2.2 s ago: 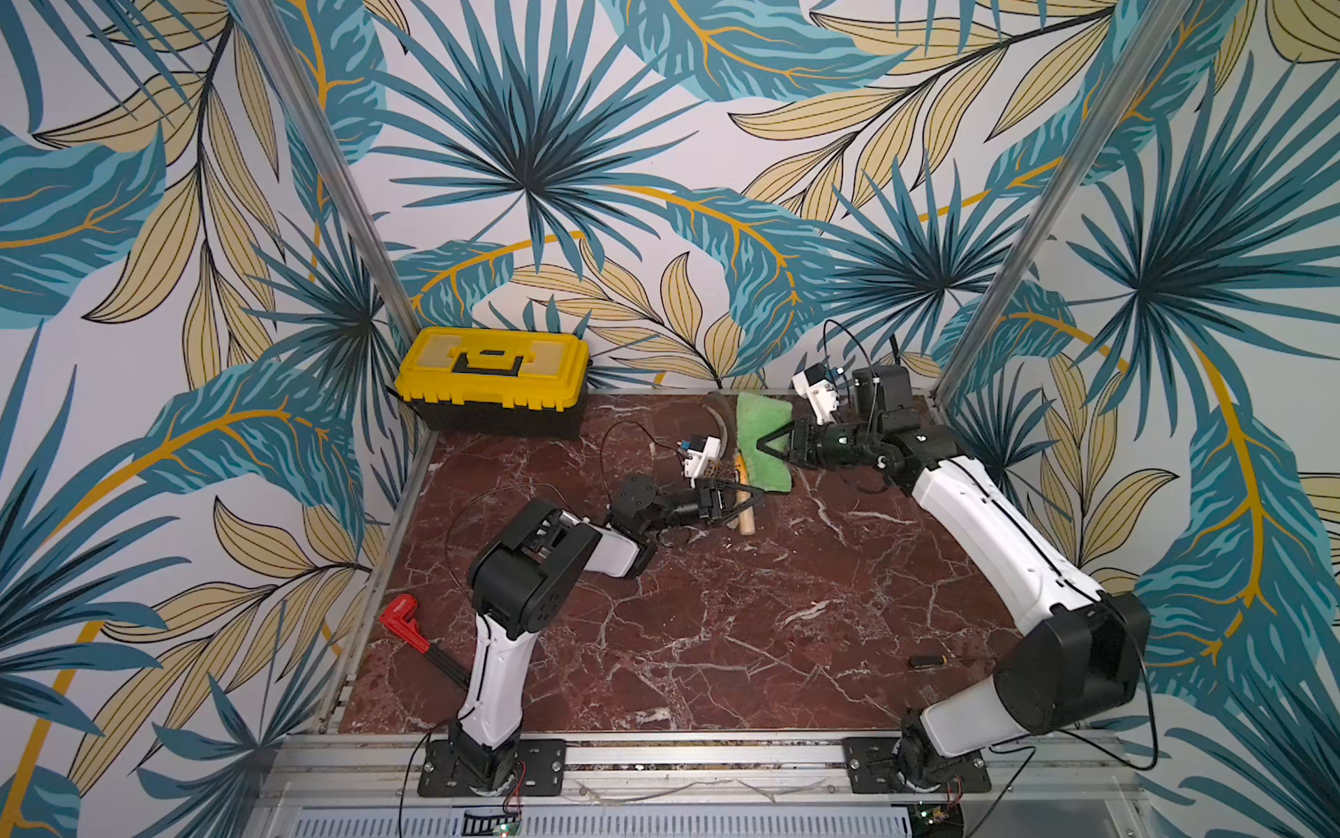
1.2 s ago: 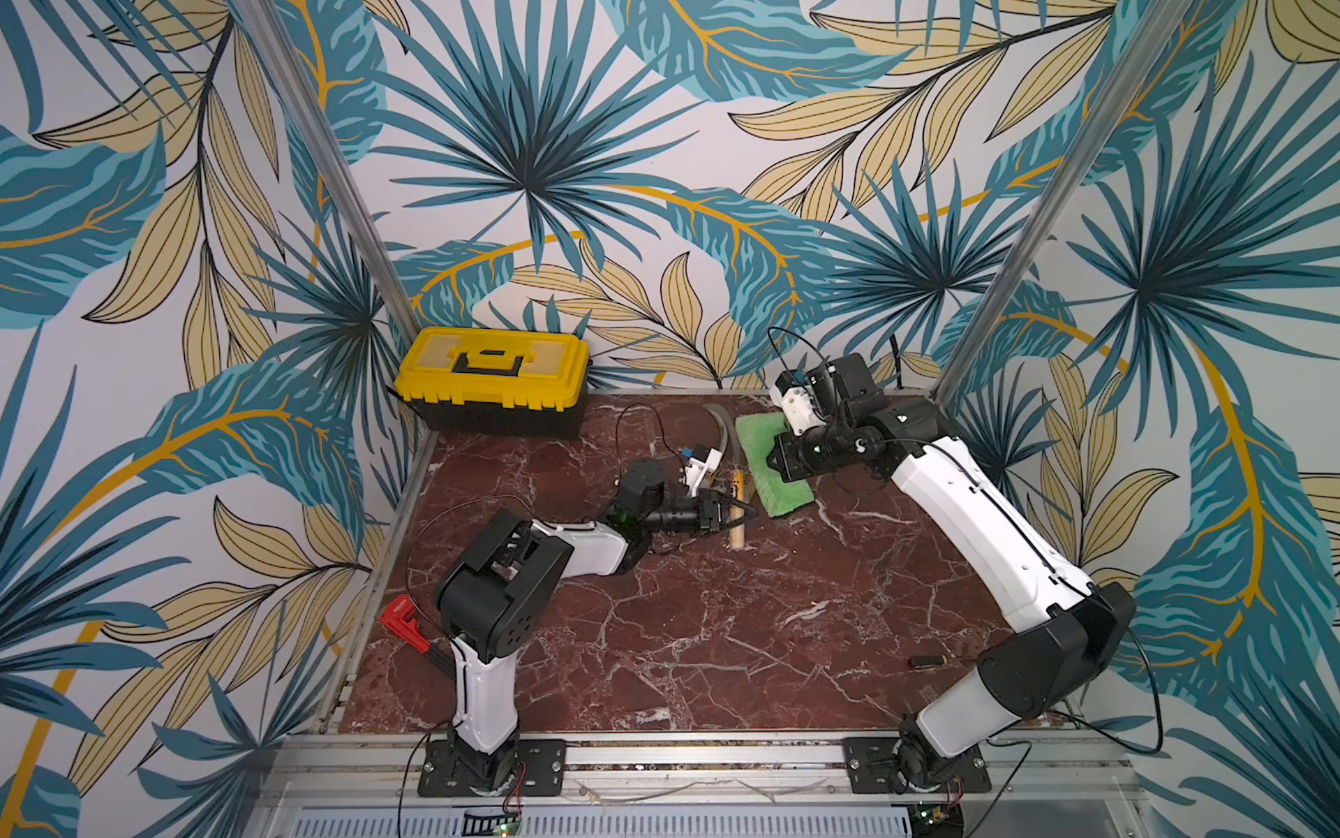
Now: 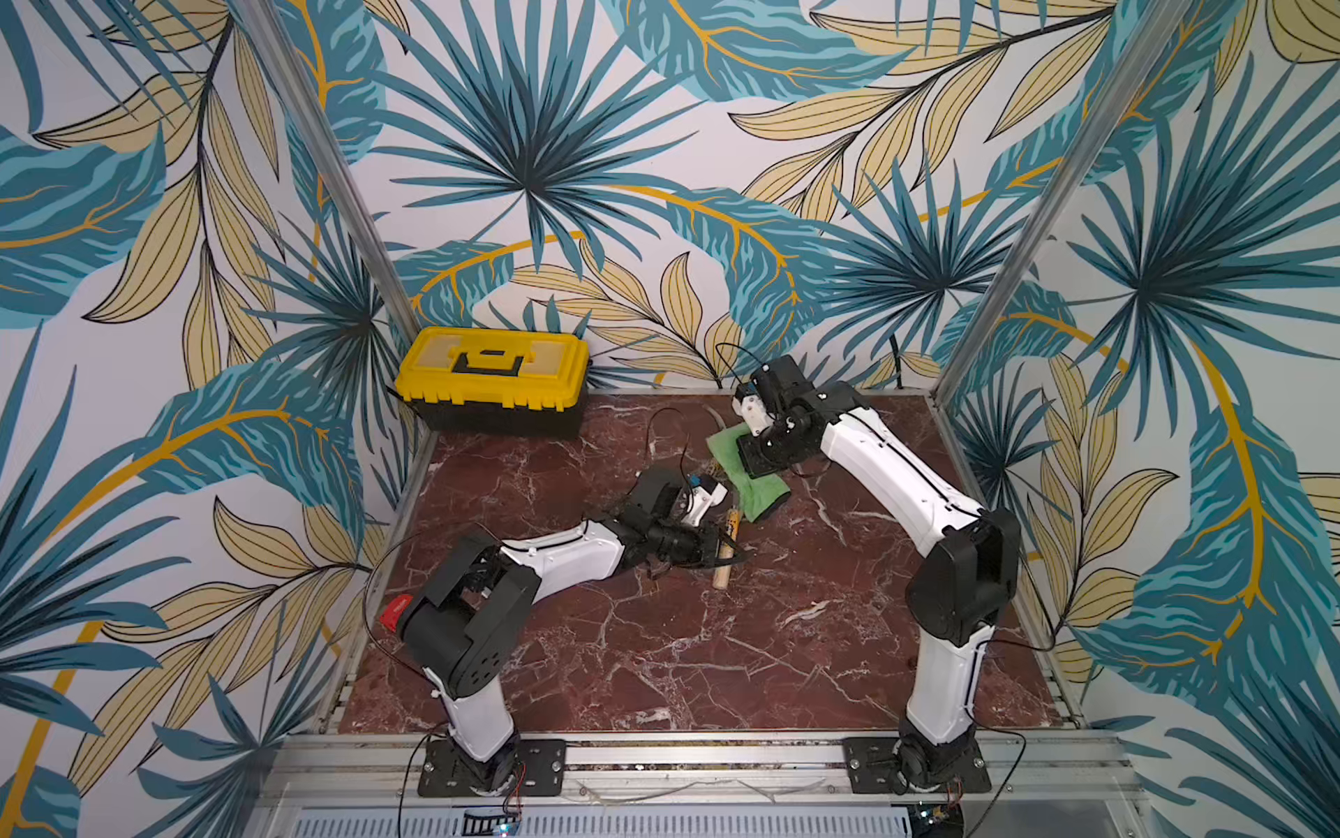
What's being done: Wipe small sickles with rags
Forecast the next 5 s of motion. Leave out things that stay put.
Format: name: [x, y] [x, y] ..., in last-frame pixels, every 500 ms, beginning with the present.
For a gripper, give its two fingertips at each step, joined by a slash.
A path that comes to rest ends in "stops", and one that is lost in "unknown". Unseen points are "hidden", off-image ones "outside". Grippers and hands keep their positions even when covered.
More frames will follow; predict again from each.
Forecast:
green rag: [747, 471] [745, 465] [744, 446] [752, 423] [771, 405] [762, 438] [756, 468] [749, 494] [756, 484] [775, 439] [759, 430]
small sickle with wooden handle: [731, 517] [729, 532] [730, 532] [734, 522] [731, 521] [731, 517] [727, 520] [724, 517] [729, 502] [738, 489] [741, 490]
robot's left gripper: [741, 558]/[748, 557] [732, 577]/[740, 579] [728, 584]/[736, 587] [728, 573]/[736, 578] [719, 578]/[727, 583] [721, 569]/[729, 574] [717, 572]/[725, 576] [713, 572]/[722, 576] [727, 546]/[736, 549] [737, 543]/[746, 548] [738, 542]/[746, 547]
robot's right gripper: [745, 467]/[750, 466] [741, 460]/[746, 459] [737, 444]/[742, 443] [751, 423]/[757, 421] [770, 397]/[776, 396] [757, 434]/[762, 432] [751, 469]/[757, 468] [740, 499]/[745, 499] [746, 494]/[751, 494] [768, 428]/[773, 429] [755, 427]/[759, 427]

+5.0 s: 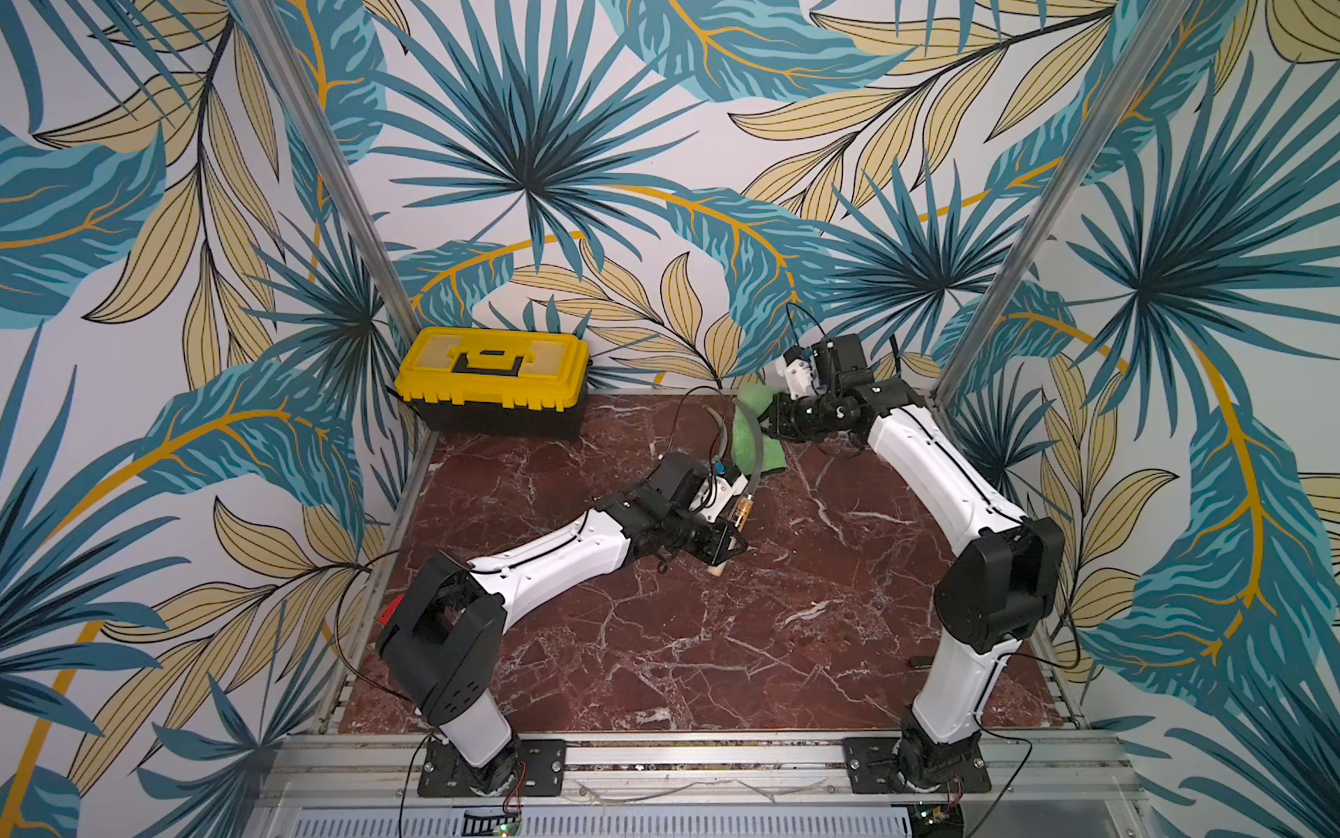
green rag: [758, 429] [765, 429] [766, 431] [767, 440] [771, 464] [783, 509] [800, 554] [810, 566] [819, 570] stops
small sickle with wooden handle: [741, 490] [742, 490] [742, 488] [739, 474] [734, 450] [722, 447] [710, 459] [710, 459] [710, 461] [710, 463] [678, 453]
robot's left gripper: [738, 542]/[746, 547] [736, 547]/[745, 552] [736, 545]/[745, 550] [738, 528]/[746, 533] [741, 508]/[749, 512] [724, 503]/[733, 506] [712, 516]/[721, 519] [712, 516]/[721, 519] [712, 517]/[721, 521] [712, 518]/[721, 521] [684, 509]/[693, 510]
robot's right gripper: [756, 425]/[760, 426] [760, 428]/[764, 429] [760, 425]/[764, 426] [760, 436]/[764, 438] [763, 462]/[767, 464] [785, 491]/[789, 492] [795, 548]/[800, 550] [812, 562]/[817, 563] [816, 559]/[848, 565] [822, 527]/[855, 536] [813, 519]/[844, 528]

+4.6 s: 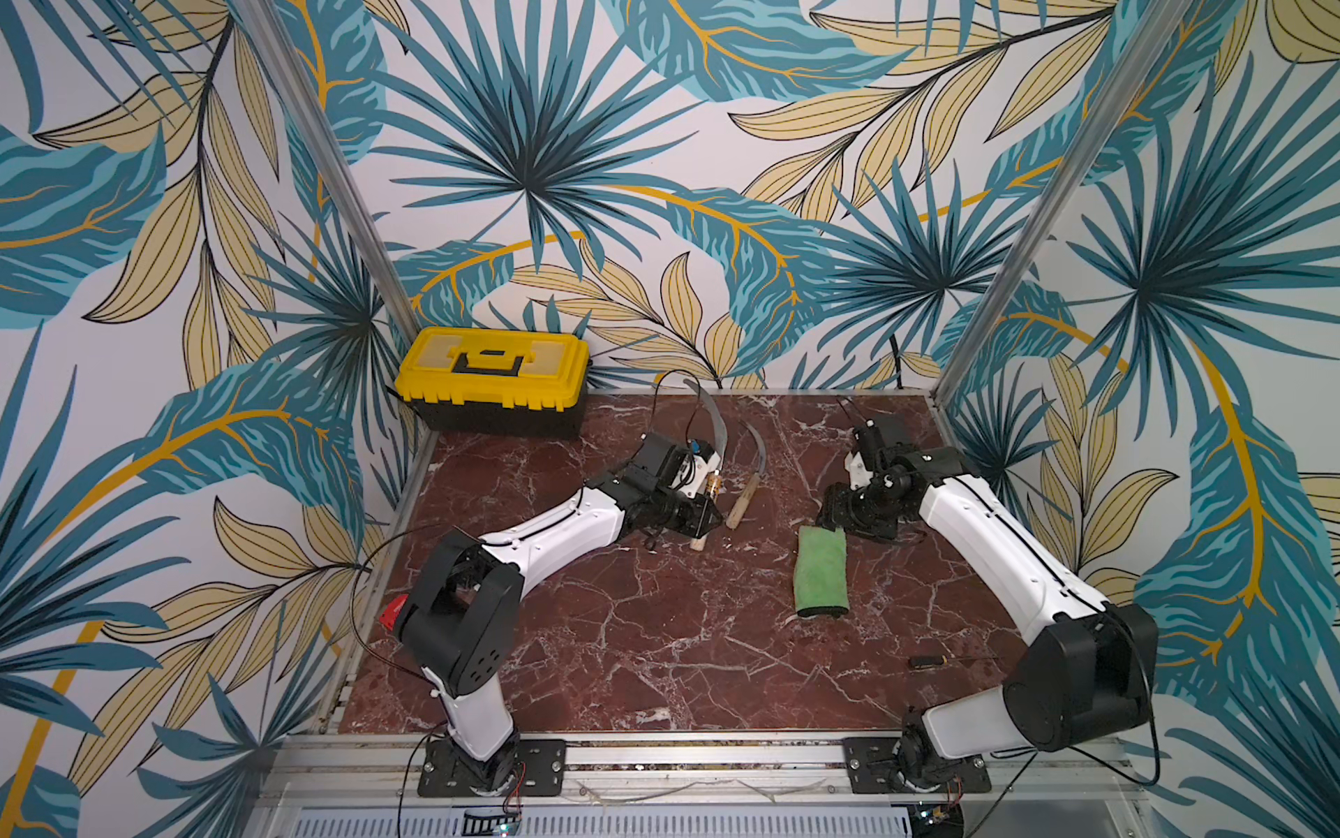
small sickle with wooden handle: [710, 463] [670, 450] [668, 449] [666, 447] [678, 455] [692, 465] stops
robot's left gripper: [711, 516]/[720, 519] [683, 503]/[691, 504] [675, 488]/[684, 488] [671, 488]/[680, 488] [669, 486]/[679, 486] [666, 486]/[679, 485] [645, 452]/[682, 453] [578, 477]/[626, 477] [500, 492]/[554, 490] [494, 504]/[545, 500] [484, 504]/[536, 496]
robot's right gripper: [818, 522]/[849, 531] [814, 523]/[845, 532] [818, 529]/[850, 537] [819, 526]/[852, 535] [819, 532]/[851, 540] [819, 534]/[852, 543] [818, 533]/[852, 542] [826, 525]/[877, 537] [847, 511]/[902, 522] [859, 506]/[915, 518] [870, 494]/[924, 507]

